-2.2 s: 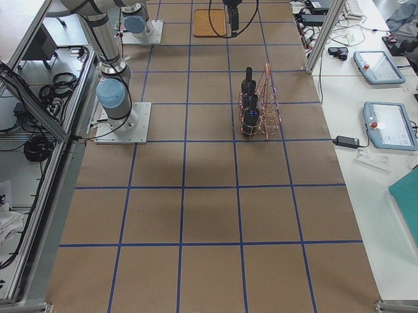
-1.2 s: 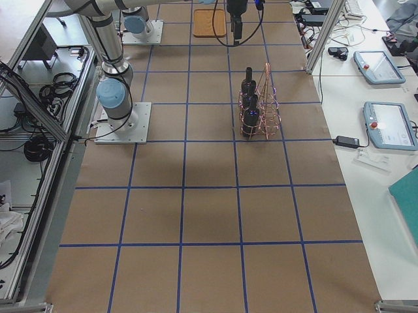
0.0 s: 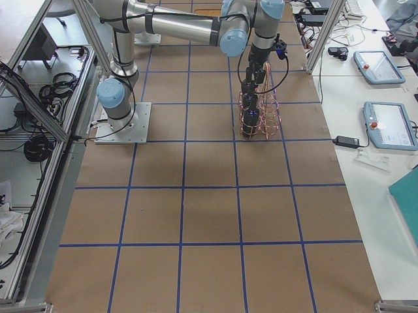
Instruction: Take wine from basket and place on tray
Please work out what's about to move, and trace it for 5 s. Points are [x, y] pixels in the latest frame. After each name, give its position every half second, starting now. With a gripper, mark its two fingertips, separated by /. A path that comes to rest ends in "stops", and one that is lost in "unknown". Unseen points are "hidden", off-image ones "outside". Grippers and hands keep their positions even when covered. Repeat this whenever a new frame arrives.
dark wine bottle: [250, 104] [250, 104] [245, 97] [238, 86] [230, 75] [219, 63] [207, 51] [201, 42] stops
robot's right gripper: [251, 74]/[255, 87] [251, 79]/[254, 91] [251, 86]/[252, 91] [253, 76]/[255, 81] [238, 51]/[239, 56] [214, 44]/[215, 49] [208, 29]/[207, 33] [200, 22]/[199, 25] [198, 23]/[197, 27] [199, 20]/[197, 28] [209, 14]/[208, 25]

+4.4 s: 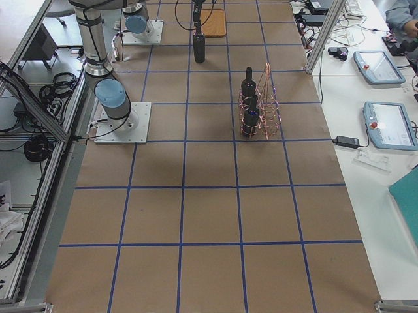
dark wine bottle: [199, 43] [199, 43] [199, 43] [199, 43] [199, 43] [199, 43] [199, 43] [199, 43] [199, 43] [199, 44] [204, 32]
robot's left gripper: outside outside outside outside/[205, 4] [201, 13]/[196, 21] [199, 21]/[194, 29] [199, 24]/[194, 32] [199, 26]/[195, 32] [199, 27]/[195, 32] [198, 29]/[196, 32] [203, 20]/[201, 23]
robot's right gripper: [198, 21]/[197, 28] [207, 14]/[205, 25] [215, 18]/[215, 30] [216, 20]/[218, 33] [217, 22]/[219, 35] [215, 23]/[217, 36] [215, 23]/[217, 36] [215, 23]/[217, 36] [215, 23]/[217, 35] [215, 23]/[215, 35] [222, 21]/[221, 34]

